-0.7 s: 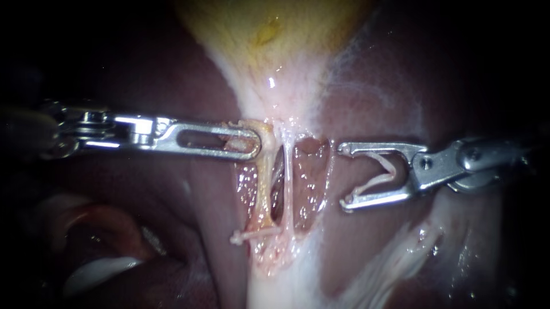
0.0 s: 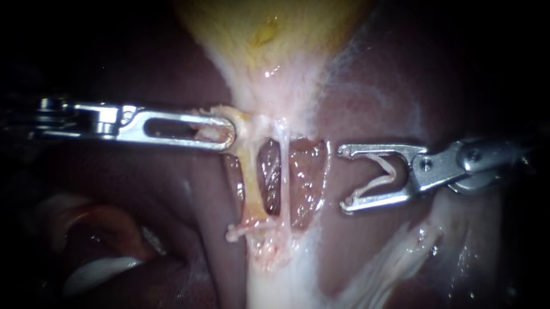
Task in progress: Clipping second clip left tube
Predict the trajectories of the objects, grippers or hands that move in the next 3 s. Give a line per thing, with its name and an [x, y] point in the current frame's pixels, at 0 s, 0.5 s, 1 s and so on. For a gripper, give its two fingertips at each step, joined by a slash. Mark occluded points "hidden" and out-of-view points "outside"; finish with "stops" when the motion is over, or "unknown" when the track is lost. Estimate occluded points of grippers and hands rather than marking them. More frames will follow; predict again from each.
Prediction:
white surgical clip: [371, 178] [358, 179] [308, 195] [272, 212] [260, 217] [257, 216] [253, 215]
right gripper: [339, 150]/[342, 207] [327, 152]/[329, 208] [279, 174]/[278, 224] [252, 192]/[244, 239] [241, 201]/[232, 240] [232, 207]/[227, 231] [223, 212]/[223, 223]

